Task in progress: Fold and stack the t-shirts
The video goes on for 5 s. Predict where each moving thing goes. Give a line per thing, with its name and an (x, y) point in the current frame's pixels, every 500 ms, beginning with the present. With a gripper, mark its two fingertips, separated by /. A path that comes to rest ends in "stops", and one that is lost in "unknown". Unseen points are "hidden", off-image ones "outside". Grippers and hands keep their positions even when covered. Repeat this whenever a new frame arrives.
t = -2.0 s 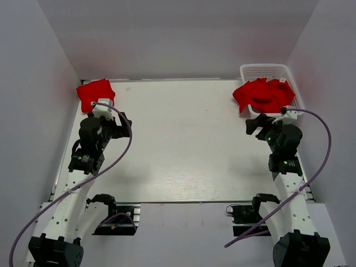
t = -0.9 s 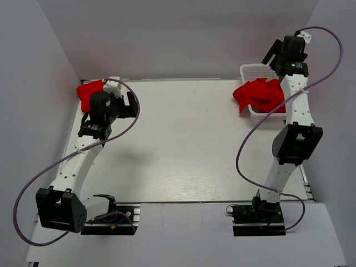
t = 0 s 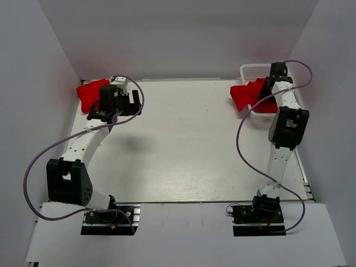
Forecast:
red t-shirt: (261, 96) (264, 93) (232, 62) (175, 121) (166, 134) (169, 133) (168, 133) (168, 133) (168, 134) (167, 141) (168, 144)
robot's left gripper: (125, 107)/(142, 107) (125, 106)/(142, 106) (126, 100)/(142, 98) (105, 107)/(122, 101) (122, 110)/(137, 109) (119, 135)/(134, 129) (100, 138)/(113, 126) (98, 141)/(111, 128) (97, 139)/(111, 128) (117, 126)/(129, 120) (121, 134)/(133, 127)
robot's right gripper: (263, 99)/(269, 101) (278, 73)/(278, 73) (229, 29)/(229, 29) (193, 99)/(193, 99) (183, 110)/(197, 104) (173, 112)/(185, 104) (145, 154)/(152, 139) (148, 154)/(153, 142) (151, 150)/(151, 150) (165, 145)/(165, 145) (174, 154)/(174, 154)

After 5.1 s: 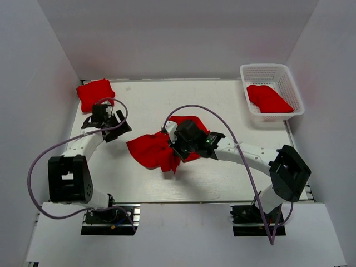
red t-shirt: (169, 144) (169, 144) (169, 144) (172, 140) (179, 89) (178, 77) (181, 102) (183, 130) (170, 144) (188, 76) (178, 118)
robot's left gripper: (118, 136)/(131, 129) (123, 151)/(133, 143) (130, 143)/(131, 142) (130, 136)/(130, 136) (105, 36)/(105, 36) (81, 16)/(81, 16) (55, 27)/(55, 27) (90, 70)/(90, 70) (112, 86)/(112, 86) (85, 29)/(85, 29) outside
robot's right gripper: (174, 153)/(174, 153) (174, 153)/(174, 153) (174, 151)/(174, 151) (182, 136)/(182, 136) (221, 58)/(221, 58) (256, 32)/(256, 32) (252, 46)/(252, 46) (240, 75)/(240, 75) (216, 104)/(216, 104) (258, 38)/(258, 38) (353, 67)/(353, 67)

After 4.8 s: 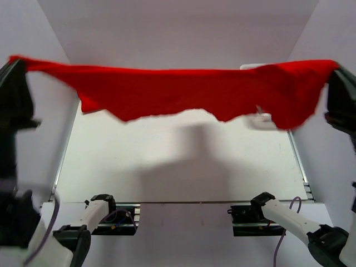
red t-shirt: (181, 92) (174, 165) (173, 186) (172, 166) (174, 151) (177, 139) (178, 135) stops
robot's left gripper: (19, 53)/(19, 53) (76, 70)/(76, 70) (113, 125)/(113, 125) (120, 108)/(120, 108) (123, 96)/(123, 96) (125, 90)/(125, 90) (114, 84)/(127, 79) (126, 113)/(140, 110) (134, 133)/(148, 133) (140, 135)/(143, 135) (127, 140)/(128, 140)
robot's right gripper: (330, 58)/(330, 58) (259, 86)/(259, 86) (219, 130)/(219, 130) (208, 107)/(208, 107) (208, 86)/(208, 86) (210, 82)/(213, 81) (210, 69)/(224, 65) (213, 93)/(228, 91) (212, 105)/(226, 104) (212, 107)/(226, 106) (212, 108)/(226, 107)

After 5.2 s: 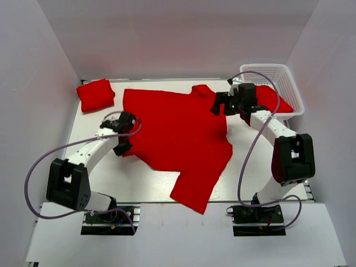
robot's left gripper: (122, 154)/(122, 154) (110, 174)/(120, 165) (125, 123)/(126, 122) (133, 108)/(133, 108) (123, 103)/(123, 103) (127, 97)/(127, 97) (128, 96)/(130, 95) (113, 79)/(128, 75) (115, 144)/(129, 137) (114, 164)/(127, 154) (107, 170)/(116, 160)
robot's right gripper: (211, 110)/(225, 108) (209, 119)/(222, 117) (211, 112)/(218, 111) (211, 110)/(211, 110) (209, 107)/(209, 107) (214, 105)/(214, 105) (222, 97)/(223, 97) (224, 75)/(239, 74) (221, 146)/(235, 148) (222, 164)/(235, 169) (220, 162)/(232, 167)

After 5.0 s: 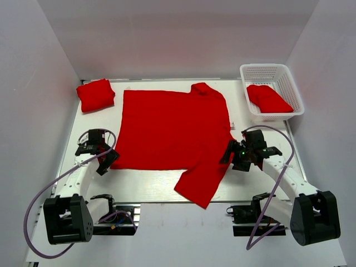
red t-shirt: (178, 136) (178, 136) (178, 136) (178, 136) (178, 136) (179, 137) (180, 136) (180, 123) (181, 119) (181, 118) (181, 114)
robot's left gripper: (107, 170)/(116, 160) (108, 172)/(115, 165) (111, 166)/(112, 165) (112, 163)/(112, 163) (112, 163)/(112, 163) (112, 168)/(112, 168) (113, 162)/(113, 162) (110, 132)/(110, 132) (113, 121)/(113, 121) (117, 126)/(117, 126) (118, 115)/(118, 115)
robot's right gripper: (220, 162)/(232, 167) (220, 162)/(232, 167) (220, 163)/(232, 169) (221, 166)/(232, 171) (222, 166)/(225, 167) (227, 170)/(227, 170) (230, 163)/(230, 163) (232, 132)/(232, 132) (232, 123)/(232, 123) (227, 124)/(227, 124) (226, 110)/(226, 110)

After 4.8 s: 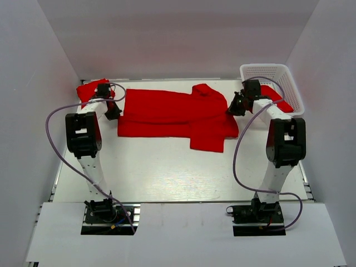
robot's left gripper: (118, 118)/(118, 118) (114, 114)/(121, 111) (106, 110)/(121, 104) (110, 128)/(126, 122) (109, 128)/(125, 122) (112, 126)/(127, 121) (117, 122)/(131, 119) (120, 125)/(133, 122) (122, 126)/(135, 123) (122, 122)/(135, 119) (120, 108)/(131, 106)
robot's right gripper: (227, 113)/(227, 113) (220, 110)/(232, 114) (222, 112)/(236, 116) (215, 144)/(227, 147) (213, 144)/(218, 145) (216, 137)/(216, 137) (211, 95)/(211, 95) (208, 91)/(208, 91) (207, 75)/(207, 75) (201, 85)/(211, 87) (215, 85)/(219, 85)

